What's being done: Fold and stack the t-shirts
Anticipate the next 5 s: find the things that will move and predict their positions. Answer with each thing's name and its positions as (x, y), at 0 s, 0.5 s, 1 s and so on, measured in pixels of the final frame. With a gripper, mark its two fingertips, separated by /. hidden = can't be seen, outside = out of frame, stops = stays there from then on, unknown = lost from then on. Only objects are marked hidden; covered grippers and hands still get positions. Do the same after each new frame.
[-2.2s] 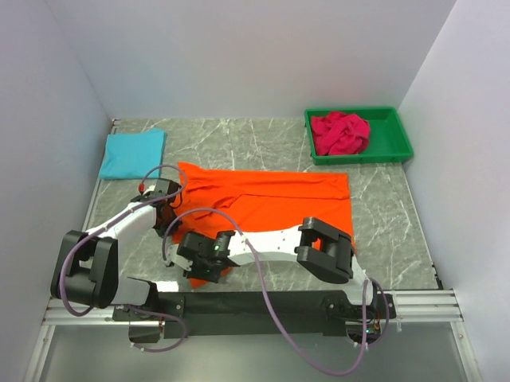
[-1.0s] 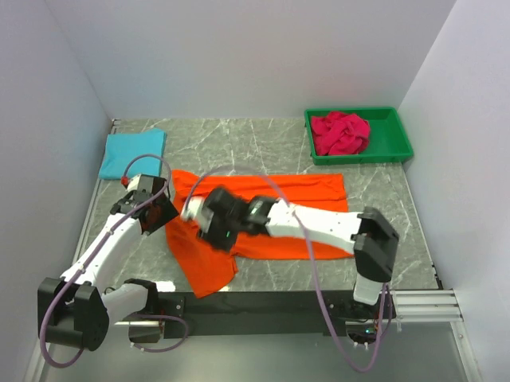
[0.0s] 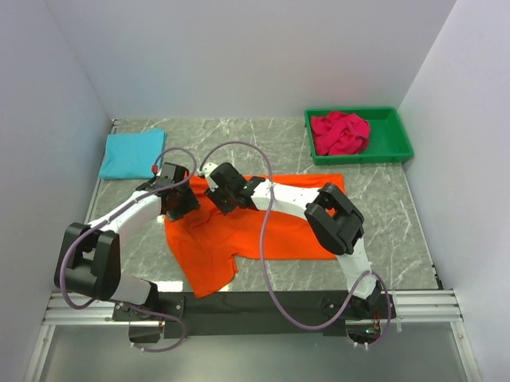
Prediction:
robot's left gripper: (183, 216)/(197, 208) (187, 222)/(198, 216) (193, 220)/(195, 219) (192, 214)/(192, 214) (190, 212)/(190, 212) (190, 226)/(190, 226) (194, 233)/(194, 233) (181, 232)/(194, 220) (167, 190)/(181, 179) (173, 184)/(183, 178) (176, 184)/(177, 183)
robot's right gripper: (219, 209)/(224, 204) (219, 211)/(223, 206) (222, 212)/(224, 210) (226, 209)/(226, 209) (229, 210)/(229, 210) (230, 216)/(230, 216) (228, 218)/(231, 215) (271, 184)/(280, 182) (337, 177)/(343, 180) (339, 180)/(344, 183) (336, 176)/(341, 180)

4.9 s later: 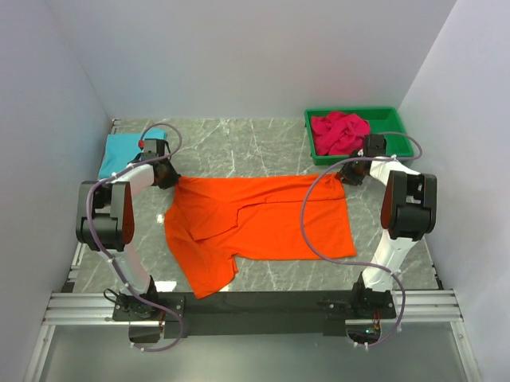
robot's left gripper: (176, 183)/(177, 183) (176, 185)/(177, 185) (176, 185)/(176, 185) (173, 183)/(173, 183) (166, 185)/(179, 177) (144, 176)/(165, 161) (139, 192)/(160, 177) (139, 191)/(160, 177) (139, 191)/(160, 177) (140, 192)/(160, 178) (143, 193)/(162, 181)
robot's right gripper: (337, 177)/(342, 180) (337, 172)/(342, 176) (336, 174)/(339, 176) (345, 174)/(345, 174) (350, 175)/(355, 179) (340, 191)/(344, 195) (339, 193)/(343, 197) (342, 194)/(342, 194) (343, 192)/(343, 192) (345, 196)/(345, 196) (346, 198)/(346, 198)

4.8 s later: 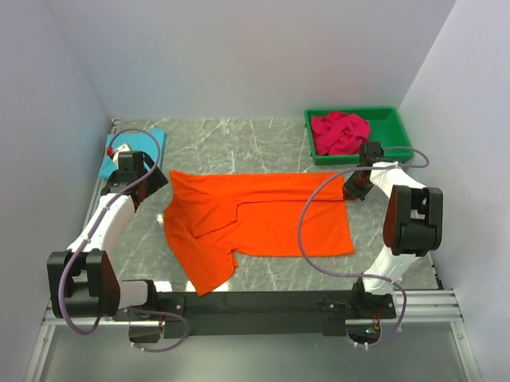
robot's left gripper: (142, 193)/(161, 180) (173, 193)/(194, 186) (226, 213)/(239, 214) (234, 216)/(239, 216) (233, 225)/(238, 226) (198, 218)/(213, 213) (163, 240)/(174, 233) (165, 244)/(176, 238) (177, 241)/(177, 241) (174, 241)/(174, 241) (172, 240)/(172, 240)
robot's right gripper: (346, 198)/(346, 198) (346, 197)/(349, 199) (339, 189)/(347, 195) (336, 193)/(344, 199) (335, 192)/(343, 198) (326, 208)/(335, 213) (329, 216)/(338, 221) (342, 223)/(351, 229) (348, 238)/(356, 245) (349, 243)/(356, 251) (345, 248)/(352, 256)

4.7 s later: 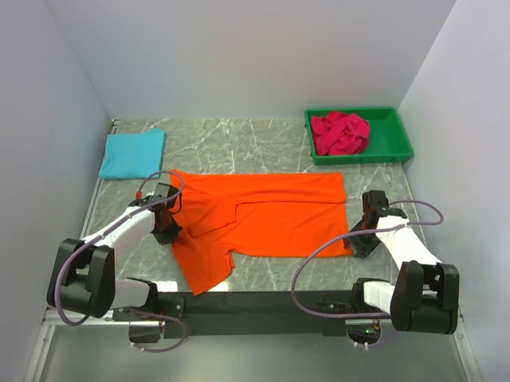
orange t-shirt: (251, 220) (250, 220) (248, 218) (247, 209) (247, 207) (247, 206) stops
robot's left gripper: (172, 241)/(172, 241) (170, 240)/(170, 240) (165, 237)/(165, 237) (163, 222)/(163, 222) (165, 223)/(165, 223) (166, 219)/(166, 219) (166, 215)/(167, 214) (152, 210)/(171, 194) (166, 245)/(186, 229) (180, 254)/(194, 242) (186, 246)/(187, 245)
robot's right gripper: (347, 247)/(354, 255) (345, 253)/(348, 256) (347, 245)/(347, 245) (348, 221)/(348, 221) (345, 214)/(345, 214) (342, 212)/(342, 212) (340, 210)/(340, 210) (328, 195)/(340, 203) (254, 220)/(265, 222) (223, 241)/(233, 241) (220, 243)/(220, 243)

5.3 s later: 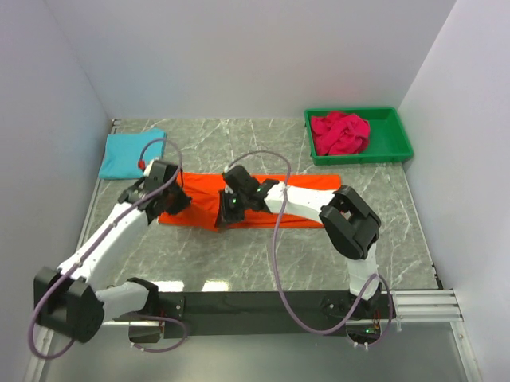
robot's left gripper: (189, 204)/(189, 204) (192, 184)/(192, 184) (193, 183)/(193, 183) (179, 188)/(196, 177) (168, 207)/(177, 200) (161, 220)/(165, 216) stops
robot's right gripper: (217, 226)/(217, 226) (225, 191)/(225, 191) (228, 195)/(228, 195) (232, 190)/(240, 192) (255, 197)/(263, 196) (262, 215)/(268, 215) (268, 217)/(273, 217) (296, 192)/(302, 193) (310, 205)/(316, 206) (310, 217)/(316, 218) (331, 192)/(336, 195)

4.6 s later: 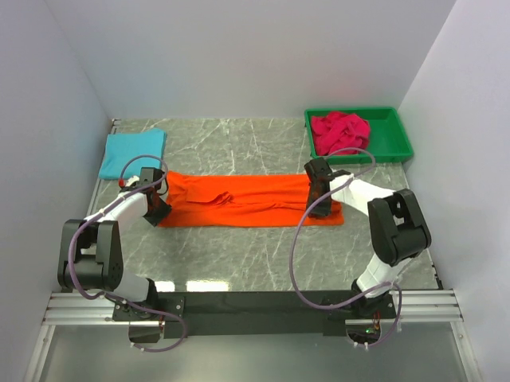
robot's left gripper: (159, 222)/(164, 216) (159, 222)/(164, 217) (159, 222)/(164, 217) (158, 224)/(163, 219) (151, 229)/(160, 220) (158, 209)/(175, 195) (183, 201)/(196, 191) (191, 203)/(199, 197) (190, 202)/(196, 199) stops
robot's right gripper: (311, 215)/(317, 217) (335, 190)/(340, 193) (334, 198)/(339, 201) (334, 207)/(338, 211) (339, 221)/(343, 225) (288, 182)/(296, 183) (235, 193)/(243, 188) (226, 201)/(235, 196) (226, 200)/(235, 196) (223, 200)/(233, 196) (231, 196)/(241, 192)

